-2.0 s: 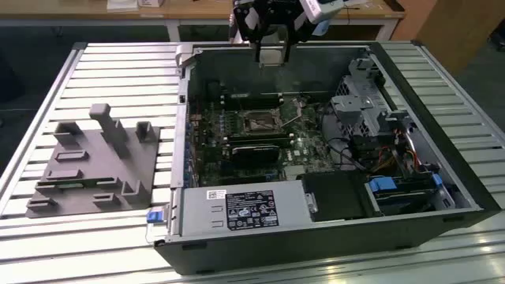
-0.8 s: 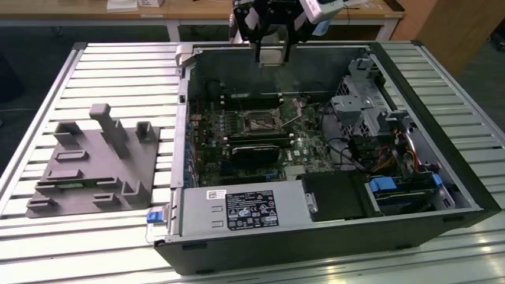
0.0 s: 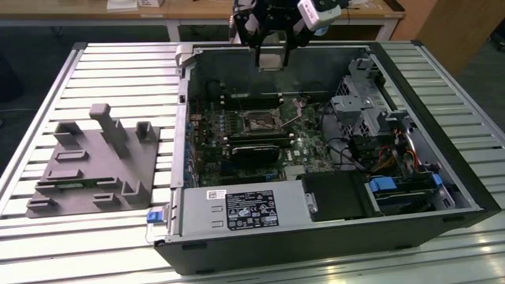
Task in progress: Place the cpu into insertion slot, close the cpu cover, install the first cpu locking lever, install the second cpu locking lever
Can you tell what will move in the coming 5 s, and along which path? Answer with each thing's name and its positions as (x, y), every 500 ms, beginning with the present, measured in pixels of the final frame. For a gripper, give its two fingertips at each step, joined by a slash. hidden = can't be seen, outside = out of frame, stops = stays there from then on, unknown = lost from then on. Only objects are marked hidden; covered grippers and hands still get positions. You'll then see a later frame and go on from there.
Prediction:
silver CPU chip: (270, 62) (270, 67) (269, 71) (269, 75) (269, 78) (268, 81) (268, 85) (267, 89) (267, 92) (267, 95) (267, 98)
gripper: (282, 71)/(259, 71) (281, 75)/(259, 75) (281, 78)/(258, 79) (280, 82)/(258, 82) (279, 85)/(258, 86) (279, 89)/(258, 89) (278, 92)/(257, 92) (277, 95)/(257, 95) (277, 98)/(256, 98) (277, 101)/(256, 101) (277, 104)/(257, 104)

